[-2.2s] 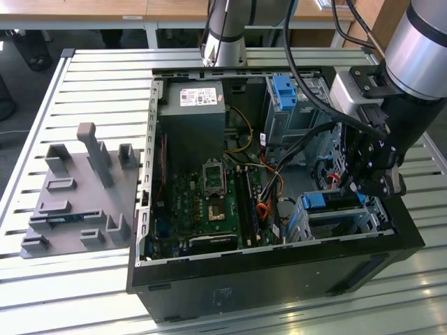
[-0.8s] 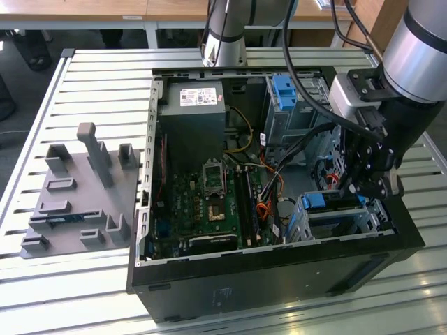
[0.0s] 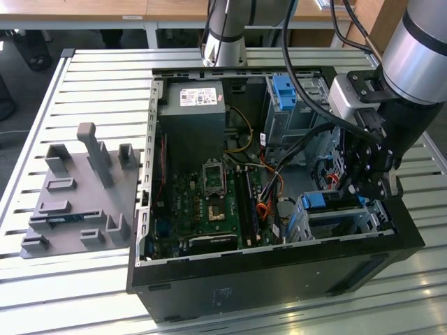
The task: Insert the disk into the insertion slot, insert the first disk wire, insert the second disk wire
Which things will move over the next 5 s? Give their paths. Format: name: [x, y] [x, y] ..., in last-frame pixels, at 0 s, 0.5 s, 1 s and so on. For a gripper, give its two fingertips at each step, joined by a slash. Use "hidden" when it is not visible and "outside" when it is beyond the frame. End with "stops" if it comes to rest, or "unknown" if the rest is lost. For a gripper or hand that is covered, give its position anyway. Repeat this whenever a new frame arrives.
gripper: [351, 176]/[353, 179] [351, 176]/[353, 179] [350, 173]/[355, 180] [351, 171]/[356, 178] [352, 170]/[356, 177] [354, 173]/[354, 173] [354, 173]/[354, 173] [354, 172]/[354, 173] [355, 171]/[355, 171] [356, 169]/[356, 170] [356, 167]/[356, 168]

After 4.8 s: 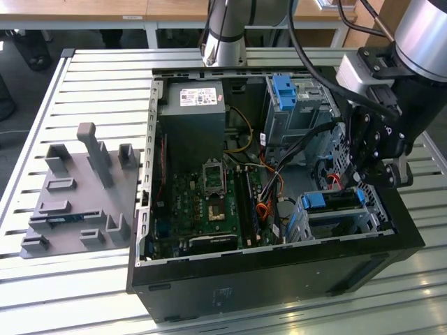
gripper: [356, 168]/[356, 168] [351, 168]/[351, 168] [344, 169]/[345, 170] [340, 166]/[340, 167] [337, 161]/[337, 162] [334, 155]/[334, 155] [330, 149]/[330, 149] [328, 149]/[329, 150] [326, 150]/[329, 153] [326, 152]/[328, 156] [327, 156]/[330, 159]

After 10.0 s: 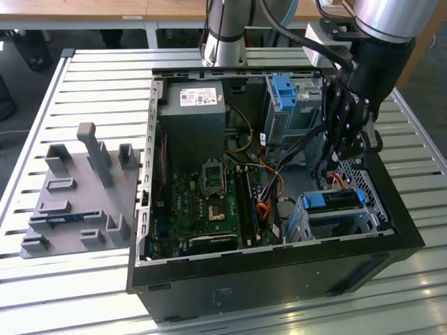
gripper: [329, 154]/[334, 161] [329, 157]/[333, 163] [330, 160]/[332, 162] [330, 161]/[332, 163] [330, 161]/[332, 164] [330, 162]/[334, 168] [332, 165]/[336, 170] [333, 166]/[337, 171] [331, 164]/[338, 173] [332, 166]/[337, 173] [333, 169]/[335, 170]

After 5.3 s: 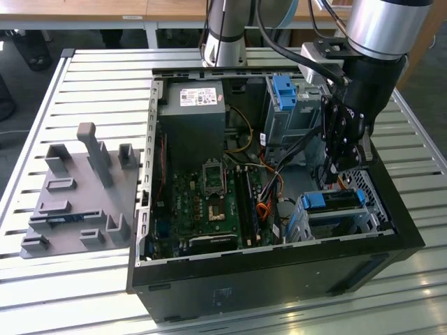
gripper: [333, 169]/[335, 170] [333, 168]/[335, 170] [333, 168]/[334, 170] [330, 165]/[331, 167] [333, 169]/[334, 171] [334, 171]/[336, 173] [336, 172]/[337, 174] [337, 171]/[338, 173] [339, 173]/[340, 175] [340, 176]/[342, 178] [341, 176]/[342, 178]

